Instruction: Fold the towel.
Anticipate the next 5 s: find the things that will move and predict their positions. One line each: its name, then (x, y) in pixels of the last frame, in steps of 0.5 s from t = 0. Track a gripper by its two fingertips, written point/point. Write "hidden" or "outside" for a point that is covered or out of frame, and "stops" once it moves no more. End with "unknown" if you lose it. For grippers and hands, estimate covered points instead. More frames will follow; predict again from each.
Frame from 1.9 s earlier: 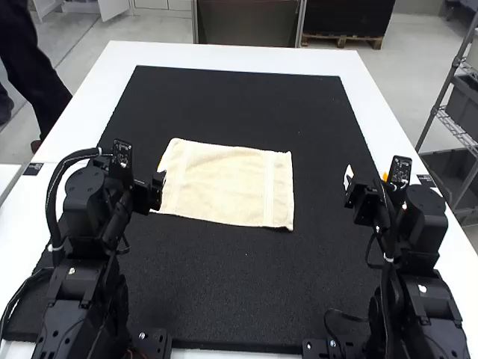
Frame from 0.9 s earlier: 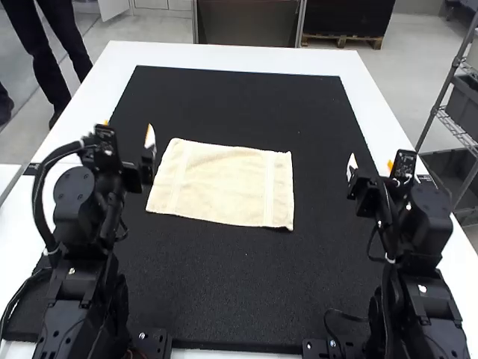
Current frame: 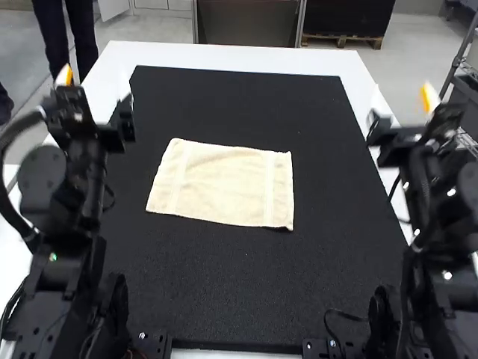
robot's left gripper: (73, 72)/(123, 73) (91, 45)/(135, 48) (90, 94)/(128, 94) (109, 104)/(143, 108) (131, 135)/(161, 140) (139, 132)/(167, 137) (149, 137)/(176, 139) (153, 136)/(178, 138) (154, 137)/(179, 139) stops
robot's right gripper: (378, 86)/(427, 81) (357, 71)/(395, 69) (343, 97)/(372, 97) (320, 127)/(346, 122) (304, 130)/(329, 123) (297, 135)/(321, 128) (290, 143)/(313, 135) (286, 141)/(309, 133) (280, 146)/(302, 139) (278, 152)/(299, 145) (276, 153)/(297, 148)

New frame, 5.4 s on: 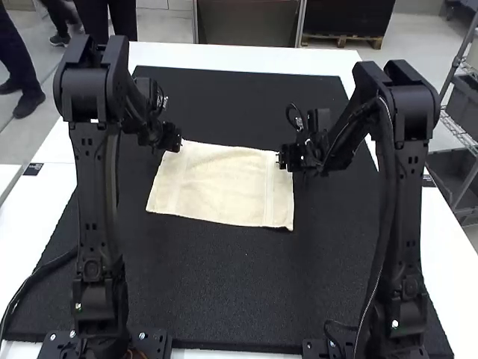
robot's left gripper: (158, 137)/(181, 140) (159, 144)/(183, 146) (162, 145)/(180, 147) (171, 146)/(174, 146) (172, 144)/(172, 144) (171, 145)/(171, 145) (168, 147)/(168, 147) (167, 140)/(167, 140) (165, 143)/(165, 143) (163, 144)/(163, 144) (157, 147)/(157, 147)
robot's right gripper: (276, 156)/(296, 151) (275, 156)/(292, 152) (279, 156)/(290, 153) (283, 155)/(283, 155) (283, 155)/(283, 155) (284, 151)/(284, 151) (285, 144)/(285, 144) (287, 135)/(287, 135) (291, 143)/(291, 143) (293, 149)/(293, 149) (294, 158)/(294, 158)

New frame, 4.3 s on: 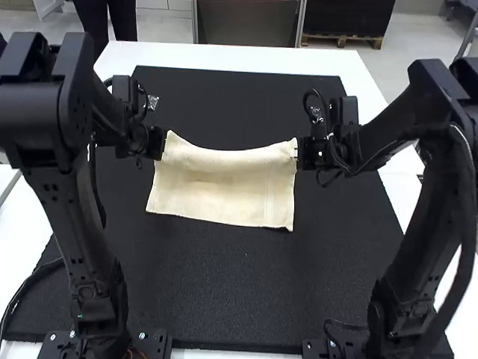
cream towel: (226, 182) (225, 185) (224, 189) (223, 196) (222, 201) (221, 203) stops
robot's left gripper: (164, 144)/(164, 144) (162, 151)/(162, 151) (157, 158)/(157, 158) (155, 169)/(155, 169) (153, 181)/(153, 181) (151, 188)/(152, 188) (141, 180)/(155, 185) (139, 173)/(155, 179) (133, 173)/(160, 182) (127, 173)/(157, 182) (120, 172)/(150, 179)
robot's right gripper: (292, 149)/(292, 149) (294, 155)/(294, 155) (294, 166)/(294, 166) (292, 179)/(292, 179) (291, 192)/(291, 192) (291, 203)/(292, 202) (284, 207)/(298, 202) (281, 200)/(299, 194) (279, 204)/(298, 198) (278, 205)/(296, 199) (276, 203)/(294, 198)

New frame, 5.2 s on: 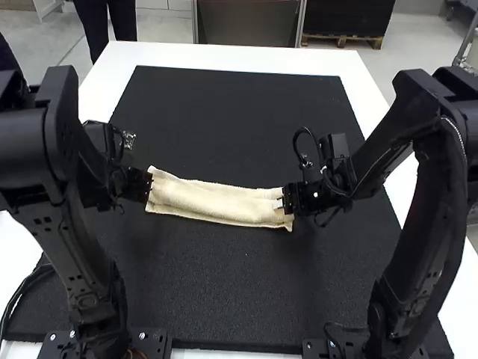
cream towel: (218, 203) (219, 203) (218, 203) (218, 203) (218, 201) (219, 197) (214, 194) (206, 194) (200, 194) (197, 193) (193, 192)
robot's left gripper: (120, 171)/(150, 178) (126, 178)/(156, 184) (129, 173)/(158, 177) (109, 155)/(140, 156) (107, 153)/(138, 154) stops
robot's right gripper: (275, 203)/(293, 198) (275, 203)/(293, 198) (277, 203)/(290, 199) (283, 201)/(283, 200) (282, 201)/(282, 201) (282, 177)/(282, 177) (259, 169)/(259, 169) (242, 166)/(242, 166) (226, 165)/(226, 165) (211, 165)/(211, 165) (195, 165)/(195, 165)

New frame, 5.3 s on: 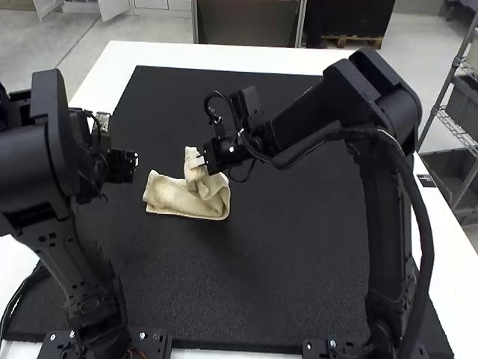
robot's right gripper: (191, 161)/(191, 161) (181, 164)/(181, 164) (173, 167)/(174, 166) (161, 167)/(169, 163) (150, 174)/(157, 170) (146, 163)/(154, 159) (168, 153)/(168, 153) (176, 153)/(176, 153) (183, 184)/(191, 180) (174, 185)/(184, 177) (172, 187)/(184, 177)

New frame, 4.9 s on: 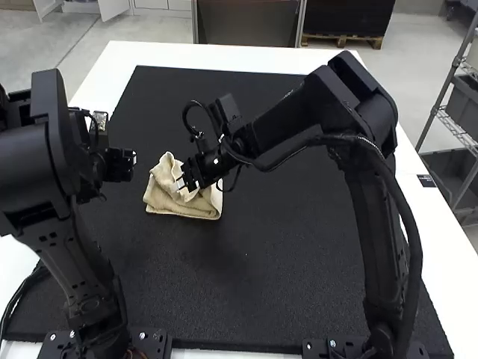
robot's right gripper: (172, 187)/(184, 177) (173, 191)/(186, 180) (179, 196)/(179, 196) (173, 201)/(186, 189) (179, 193)/(179, 193) (173, 198)/(186, 186) (175, 192)/(178, 189) (177, 190)/(177, 190) (166, 175)/(166, 175) (158, 176)/(158, 176) (144, 184)/(154, 174)

